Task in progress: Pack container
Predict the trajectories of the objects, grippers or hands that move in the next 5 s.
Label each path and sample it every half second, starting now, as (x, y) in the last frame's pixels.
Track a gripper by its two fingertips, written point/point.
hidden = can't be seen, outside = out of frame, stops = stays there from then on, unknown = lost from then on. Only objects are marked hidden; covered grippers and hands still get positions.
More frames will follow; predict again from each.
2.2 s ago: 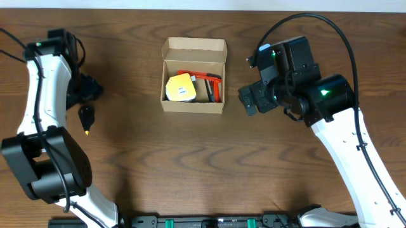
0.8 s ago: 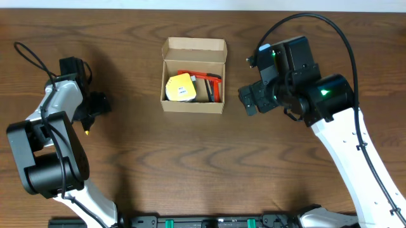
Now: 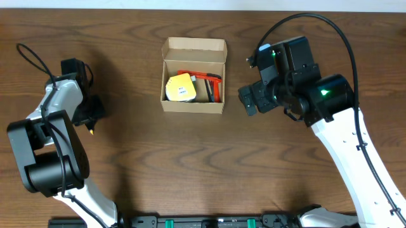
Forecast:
black correction tape with yellow tip: (89, 118) (109, 80) (185, 67) (204, 84) (202, 92) stops
cardboard box with hinged lid: (193, 76) (193, 76) (193, 76) (193, 76) (193, 76) (193, 76) (193, 76) (193, 74) (193, 69) (193, 65) (192, 73)
robot's left gripper: (85, 122)/(95, 118) (101, 84)/(110, 81) (198, 68)/(207, 69) (203, 79)/(212, 79) (197, 72)/(218, 71) (142, 38)/(142, 37) (153, 54)/(154, 53) (161, 55)/(162, 55) (165, 52)/(166, 52) (167, 30)/(167, 30) (164, 22)/(164, 22)
robot's right gripper: (241, 96)/(272, 81) (241, 96)/(272, 81) (241, 96)/(272, 81) (241, 96)/(272, 81) (241, 96)/(272, 81) (239, 86)/(265, 73) (245, 64)/(245, 64) (224, 62)/(224, 62) (218, 54)/(218, 54) (219, 50)/(219, 50) (219, 43)/(219, 43)

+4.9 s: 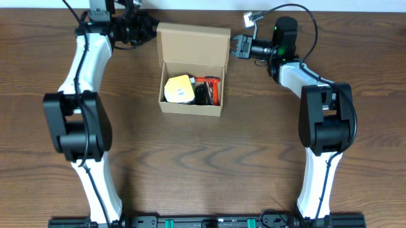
cardboard box with hinged lid: (193, 69) (191, 84) (191, 89) (191, 89) (191, 89) (192, 89) (192, 89) (197, 89) stops
robot's left gripper: (165, 25)/(166, 25) (162, 46)/(163, 45) (154, 70)/(154, 70) (165, 87)/(165, 87) (166, 95)/(167, 95) (149, 70)/(150, 70) (156, 96)/(156, 96) (164, 98)/(164, 98) (137, 97)/(138, 97) (137, 144)/(138, 144) (122, 153)/(153, 151)
robot's right gripper: (219, 43)/(219, 43) (216, 51)/(216, 51) (212, 72)/(212, 72) (209, 97)/(209, 97) (213, 101)/(213, 101) (240, 81)/(240, 81) (244, 83)/(244, 83) (244, 83)/(244, 83) (263, 83)/(263, 83) (271, 149)/(275, 148) (259, 156)/(286, 151)

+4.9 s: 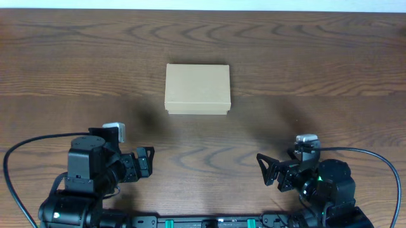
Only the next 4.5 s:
robot's left gripper: (122, 151)/(153, 149) (117, 152)/(149, 150) (105, 144)/(136, 142) stops
robot's right gripper: (259, 155)/(287, 150) (259, 157)/(286, 152) (258, 157)/(286, 152) (258, 157)/(286, 152) (258, 157)/(286, 152) (258, 157)/(286, 149) (245, 166)/(269, 151) stops

